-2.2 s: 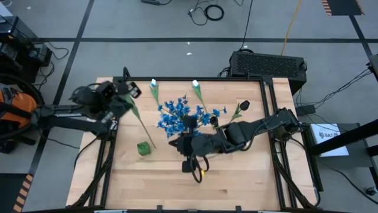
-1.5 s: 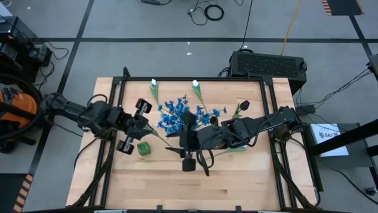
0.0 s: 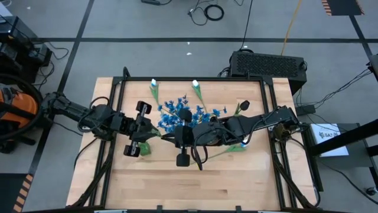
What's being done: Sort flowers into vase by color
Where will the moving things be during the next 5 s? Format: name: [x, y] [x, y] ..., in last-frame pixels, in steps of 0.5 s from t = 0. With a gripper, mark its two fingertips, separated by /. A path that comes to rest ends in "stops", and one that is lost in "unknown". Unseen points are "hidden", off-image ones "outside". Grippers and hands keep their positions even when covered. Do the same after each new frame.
black tulip: [157, 133] [183, 133] [209, 132] [225, 133] [231, 126] [238, 130] [235, 128] stops
robot's left gripper: [158, 131]/[157, 135] [156, 128]/[150, 148] [151, 135]/[147, 152] [154, 140]/[152, 156] [152, 140]/[151, 156] [151, 136]/[151, 151] [154, 138]/[155, 153] [154, 138]/[156, 152] [152, 138]/[154, 152] [152, 139]/[154, 154] [153, 141]/[155, 155]
robot's right gripper: [162, 138]/[162, 137] [179, 145]/[179, 145] [226, 137]/[226, 137] [223, 133]/[223, 133] [232, 124]/[232, 124] [234, 132]/[234, 132] [232, 128]/[232, 128] [229, 126]/[229, 126] [229, 127]/[229, 123] [229, 131]/[231, 122] [233, 137]/[235, 124]

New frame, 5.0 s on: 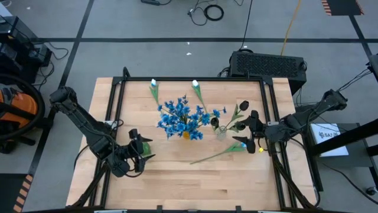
robot's left gripper: [153, 141]/[155, 155] [153, 141]/[155, 155] [153, 140]/[155, 154] [153, 139]/[156, 153] [153, 139]/[156, 153] [153, 139]/[156, 153] [152, 143]/[154, 157] [139, 143]/[141, 157] [137, 141]/[141, 153] stops
robot's right gripper: [233, 137]/[235, 124] [233, 137]/[237, 126] [230, 134]/[233, 128] [228, 131]/[228, 131] [226, 133]/[226, 133] [224, 133]/[224, 133] [223, 133]/[223, 132] [226, 133]/[226, 133] stops

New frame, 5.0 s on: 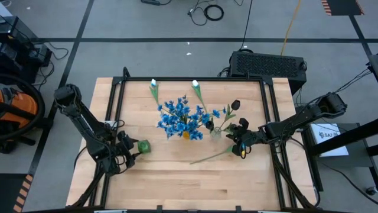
green glass vase: [144, 147] [147, 142] [151, 139] [154, 137] [158, 135] [159, 134] stops
robot's left gripper: [139, 141]/[142, 153] [143, 138]/[146, 147] [146, 134]/[150, 143] [152, 132]/[155, 142] [155, 129]/[157, 139] [155, 127]/[157, 137] [157, 125]/[159, 136] [156, 125]/[157, 137] [155, 124]/[157, 136] [149, 125]/[152, 137] [152, 123]/[155, 134]
robot's right gripper: [226, 136]/[226, 136] [226, 136]/[226, 136] [226, 137]/[227, 137] [226, 137]/[226, 137] [227, 141]/[227, 141] [227, 143]/[227, 143] stops

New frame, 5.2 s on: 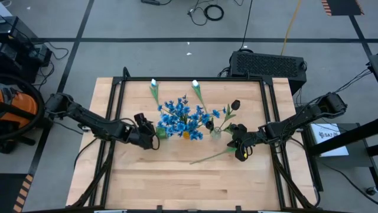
white tulip: [157, 100] [157, 100] [157, 100] [157, 100] [157, 100] [157, 100] [157, 100] [157, 100] [156, 99] [151, 100] [144, 101]
robot's left gripper: [153, 123]/[156, 133] [152, 121]/[154, 128] [149, 103]/[152, 107] [140, 95]/[143, 97] [141, 97]/[144, 98] [147, 101]/[153, 101] [151, 102]/[157, 101] [154, 100]/[159, 100] [155, 97]/[155, 97] [155, 91]/[155, 91] [143, 75]/[143, 75]

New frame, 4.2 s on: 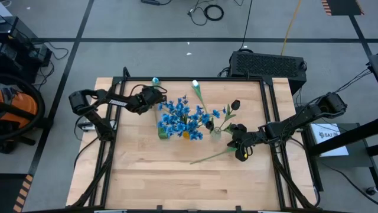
white tulip: [155, 99] [148, 100] [141, 101] [134, 102] [133, 114] [132, 125] [138, 136] [143, 145] [150, 149] [152, 148] [155, 145]
robot's left gripper: [155, 95]/[155, 95] [152, 84]/[152, 84] [140, 80]/[140, 80] [137, 105]/[137, 105] [138, 122]/[138, 122] [139, 130]/[139, 130] [146, 138]/[146, 138] [149, 145]/[149, 146] [155, 149]/[155, 149] [158, 147]/[157, 148] [162, 134]/[158, 148]
robot's right gripper: [227, 145]/[227, 145] [229, 149]/[229, 149] [229, 147]/[229, 147] [235, 149]/[235, 149] [239, 141]/[239, 141] [231, 140]/[231, 140] [176, 144]/[177, 143] [159, 149]/[160, 141] [156, 150]/[157, 142] [156, 147]/[156, 147] [164, 144]/[164, 144]

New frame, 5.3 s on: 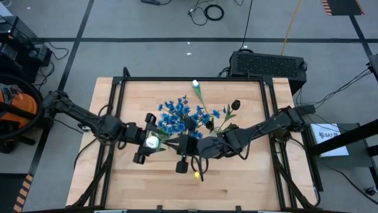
white tulip: [157, 143] [156, 142] [148, 137] [142, 130] [136, 124] [134, 119] [139, 118] [145, 117] [147, 118] [151, 120] [152, 119]
robot's left gripper: [168, 136]/[165, 150] [171, 139]/[169, 147] [161, 140]/[161, 140] [148, 125]/[148, 126] [146, 125]/[146, 126] [143, 120]/[143, 120] [150, 119]/[150, 119] [154, 116]/[154, 117] [154, 117]/[155, 118] [157, 119]/[157, 120] [157, 118]/[158, 119]
robot's right gripper: [165, 142]/[165, 142] [165, 142]/[165, 142] [168, 147]/[169, 143] [192, 177]/[193, 168] [202, 180]/[203, 171] [200, 176]/[201, 167] stops

